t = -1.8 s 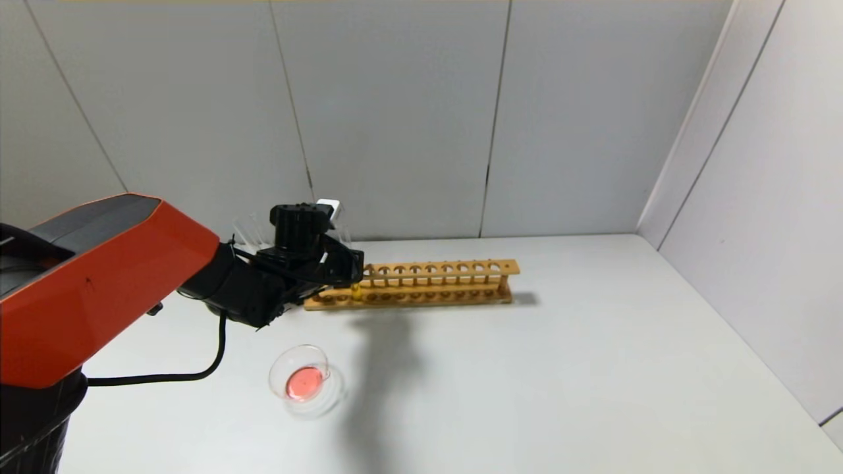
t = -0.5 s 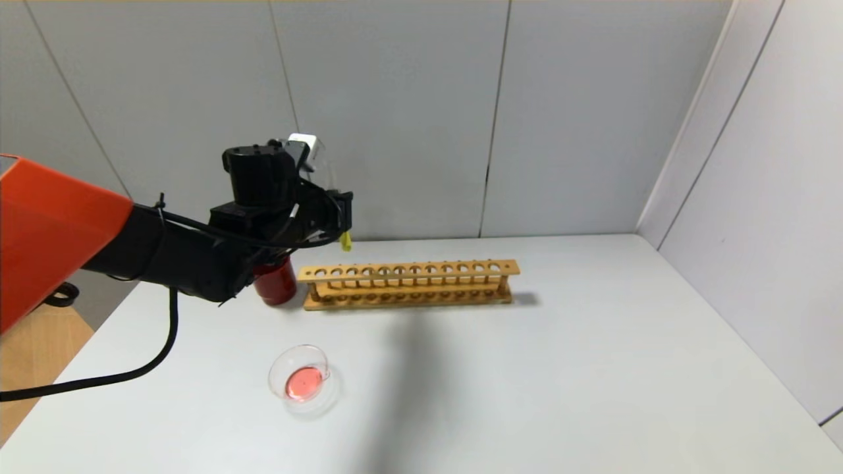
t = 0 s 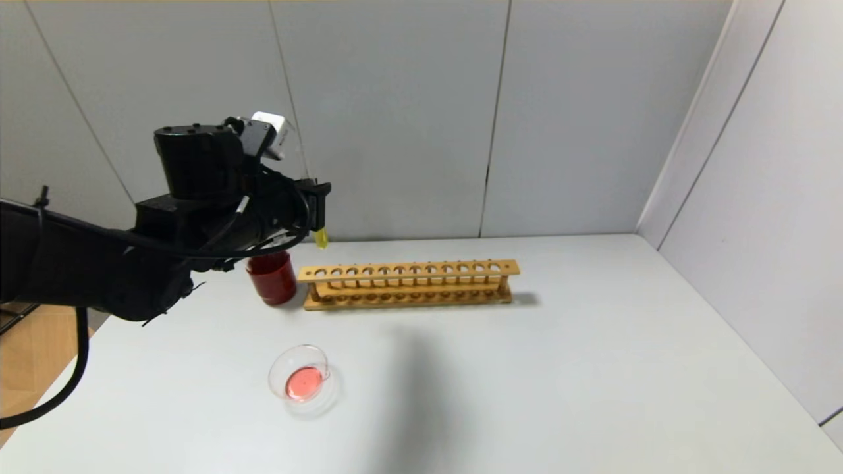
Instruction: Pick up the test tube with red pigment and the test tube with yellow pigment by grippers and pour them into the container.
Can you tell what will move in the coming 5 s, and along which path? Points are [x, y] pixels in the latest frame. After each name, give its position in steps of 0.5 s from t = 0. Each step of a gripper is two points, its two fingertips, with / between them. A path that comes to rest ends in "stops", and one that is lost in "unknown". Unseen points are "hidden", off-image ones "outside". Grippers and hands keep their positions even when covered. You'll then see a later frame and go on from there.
test tube with yellow pigment: [308, 190] [276, 232] [254, 271] [245, 281] [235, 291] [230, 299] [233, 303] [238, 305] stops
robot's left gripper: [319, 176]/[328, 178] [288, 210]/[297, 214] [264, 252]/[274, 257] [253, 250]/[262, 256] [248, 263]/[255, 272] [238, 289]/[243, 299] [241, 298]/[244, 308] [246, 303]/[247, 314] [252, 305]/[252, 315] stops

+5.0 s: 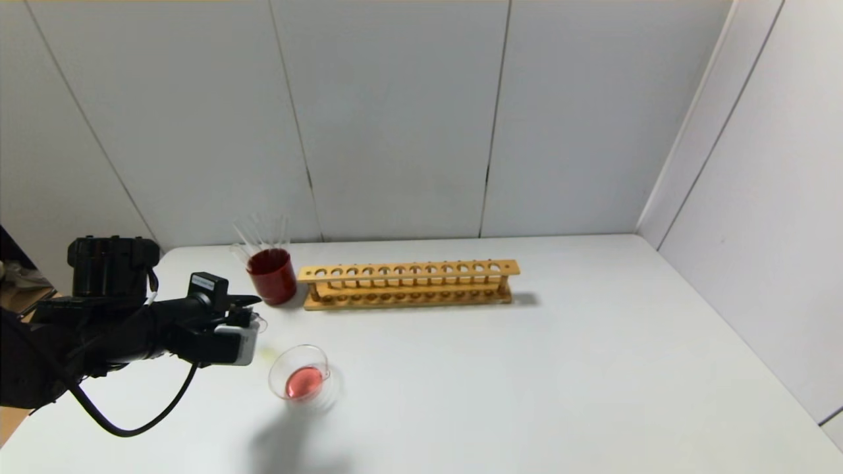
test tube with yellow pigment: [244, 305] [245, 304] [251, 300] [254, 296] [256, 294] [260, 292] [262, 291] [263, 292] [266, 293] [269, 295] [271, 298]
robot's left gripper: [255, 299]/[254, 310] [256, 298]/[254, 308] [265, 294]/[262, 303] [270, 294]/[266, 303] [271, 290]/[268, 299] [277, 289]/[273, 298] [278, 289]/[274, 297] [281, 289]/[277, 297] [285, 290]/[280, 298] stops

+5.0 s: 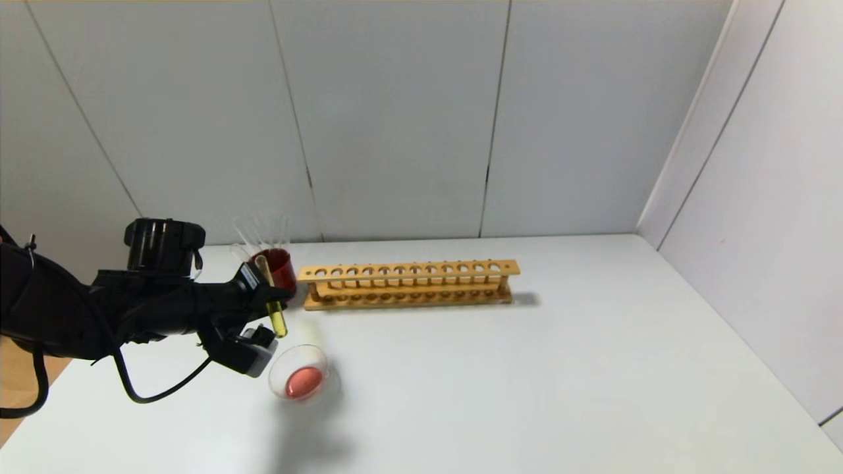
test tube with yellow pigment: [271, 298] [266, 301] [265, 302] [266, 302] [267, 301] [269, 297] [273, 290] [278, 284] [285, 279] [287, 266] [284, 253]
robot's left gripper: [288, 294]/[284, 302] [284, 298]/[279, 306] [282, 300]/[276, 307] [283, 300]/[277, 307] [283, 299]/[277, 305] [285, 296]/[279, 303] [287, 289]/[281, 295] [302, 282]/[295, 287] [302, 279]/[296, 284] [304, 267]/[297, 270] [300, 255]/[293, 258]

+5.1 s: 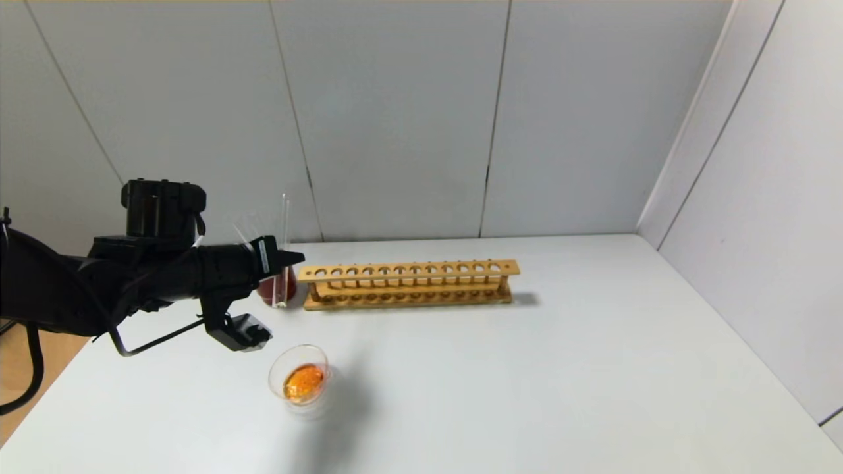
test tube with yellow pigment: [283, 252] [262, 214] [241, 177] [222, 149] [213, 156] [229, 182] [249, 206] [268, 229] [277, 247] [277, 253] [277, 256]
robot's left gripper: [299, 255]/[293, 257] [291, 258]/[285, 263] [248, 197]/[248, 208] [202, 153]/[211, 162] [221, 130]/[232, 132] [231, 159]/[241, 160] [255, 182]/[264, 182] [271, 200]/[279, 201] [281, 218]/[289, 221] [280, 219]/[290, 223] [268, 218]/[305, 234]

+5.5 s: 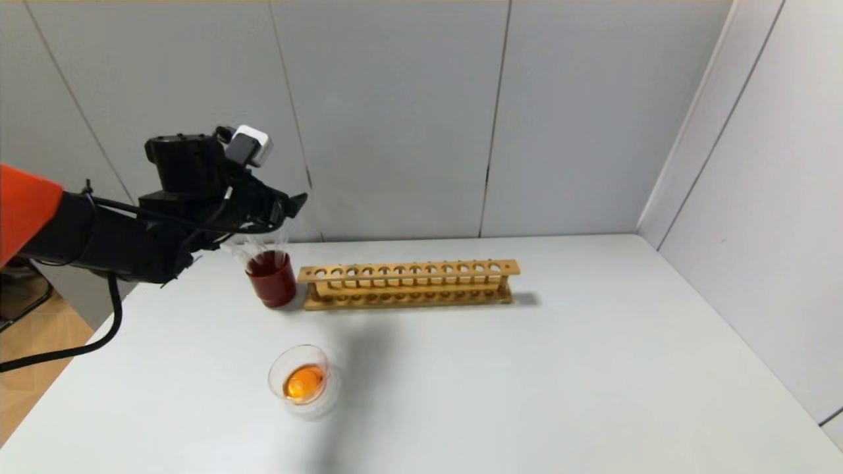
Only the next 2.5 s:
robot's left gripper: [249, 169]/[302, 188] [150, 95]/[230, 115] outside/[48, 141] outside outside outside

